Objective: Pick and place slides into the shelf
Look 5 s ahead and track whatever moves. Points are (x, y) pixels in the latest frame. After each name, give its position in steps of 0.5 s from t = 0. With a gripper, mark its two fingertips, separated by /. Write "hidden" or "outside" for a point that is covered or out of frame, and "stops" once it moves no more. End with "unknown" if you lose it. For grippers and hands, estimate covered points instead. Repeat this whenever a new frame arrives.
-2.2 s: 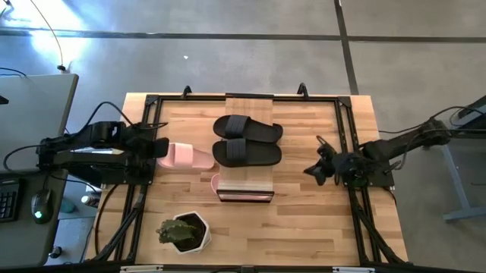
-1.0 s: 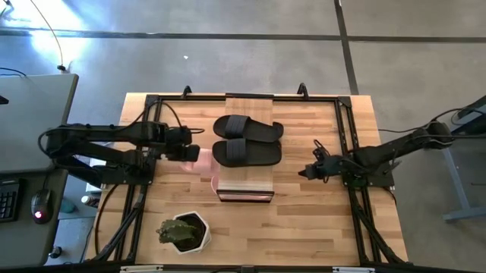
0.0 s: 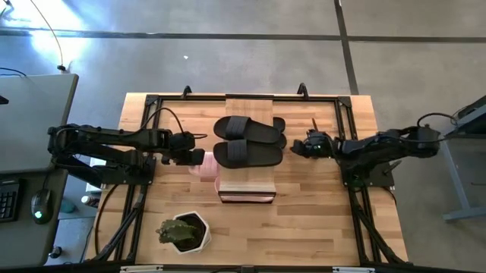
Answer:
pink slide sandal: (217, 164) (218, 164) (220, 164) (222, 165) (222, 165) (222, 165) (222, 165) (225, 165) (228, 165) (232, 165) (233, 165)
robot's left gripper: (195, 164)/(195, 164) (196, 162)/(197, 162) (197, 164)/(199, 164) (200, 164)/(203, 164) (198, 162)/(205, 164) (189, 162)/(198, 163) (177, 162)/(184, 163) (189, 166)/(190, 166) (199, 167)/(199, 167) (205, 165)/(205, 165) (208, 164)/(208, 164)
robot's right gripper: (290, 149)/(290, 149) (290, 139)/(290, 139) (278, 140)/(278, 140) stops

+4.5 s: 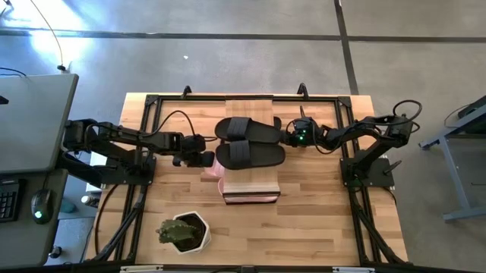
pink slide sandal: (232, 165) (233, 165) (234, 165) (234, 165) (234, 165) (235, 165) (238, 166) (240, 167) stops
robot's left gripper: (205, 165)/(205, 165) (208, 164)/(208, 164) (204, 163)/(204, 163) (200, 167)/(200, 167) (205, 167)/(205, 167) (207, 166)/(207, 166) (210, 168)/(210, 168) stops
robot's right gripper: (278, 141)/(278, 141) (278, 141)/(278, 141) (286, 144)/(286, 144) (296, 161)/(296, 161) (297, 174)/(297, 174) (291, 186)/(291, 186) (279, 192)/(279, 192) (278, 191)/(278, 191) (277, 189)/(277, 189) (280, 186)/(280, 186) (301, 161)/(301, 161)

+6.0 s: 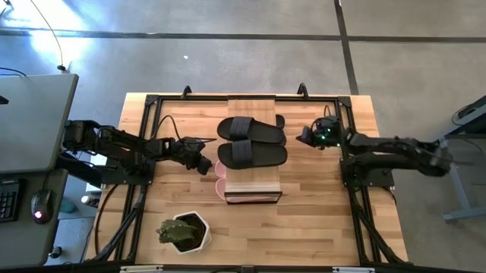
robot's left gripper: (212, 166)/(212, 166) (213, 164)/(213, 164) (211, 163)/(211, 163) (216, 166)/(216, 166) (218, 167)/(218, 167) (212, 169)/(212, 169) (204, 176)/(204, 176) (205, 179)/(205, 179) (207, 177)/(207, 177) (206, 181)/(206, 181) (211, 189)/(211, 189)
robot's right gripper: (296, 138)/(296, 138) (284, 136)/(284, 136) (280, 139)/(280, 139) (280, 139)/(280, 139) (278, 139)/(278, 139) (282, 134)/(282, 134) (289, 127)/(289, 127) (281, 123)/(281, 123) (279, 125)/(279, 125) (284, 125)/(284, 125) (298, 126)/(298, 126)

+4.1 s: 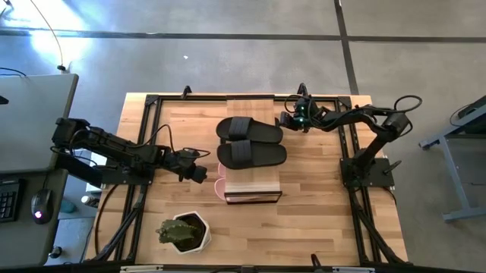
robot's left gripper: (207, 177)/(207, 177) (205, 185)/(205, 185) (211, 189)/(211, 189) (215, 189)/(215, 189) (216, 188)/(216, 188) (218, 186)/(218, 186) (217, 186)/(217, 186) (218, 183)/(218, 183) stops
robot's right gripper: (279, 125)/(279, 125) (288, 124)/(288, 124) (299, 127)/(299, 127) (301, 127)/(301, 127) (300, 126)/(300, 126) (300, 125)/(300, 125) (299, 126)/(299, 126) (294, 152)/(294, 152) (288, 152)/(288, 152) (280, 155)/(280, 155) (278, 155)/(278, 155)

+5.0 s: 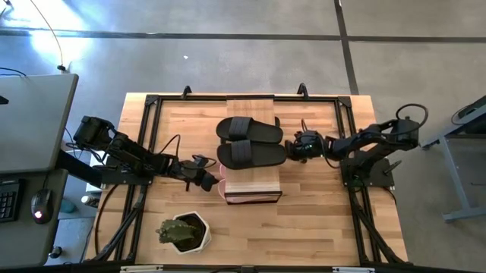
robot's left gripper: (219, 182)/(219, 182) (220, 180)/(220, 180) (220, 180)/(220, 180) (219, 179)/(219, 179) (214, 173)/(214, 173) (199, 143)/(199, 143) (160, 129)/(160, 129) (162, 133)/(162, 133) (170, 137)/(170, 137) (180, 139)/(180, 139) (190, 136)/(190, 136)
robot's right gripper: (278, 155)/(278, 155) (277, 159)/(277, 159) (277, 164)/(277, 164) (282, 166)/(282, 166) (291, 163)/(291, 163) (294, 158)/(294, 158) (327, 129)/(327, 129) (332, 136)/(332, 136) (327, 141)/(327, 141) (317, 145)/(317, 145) (305, 149)/(305, 149)

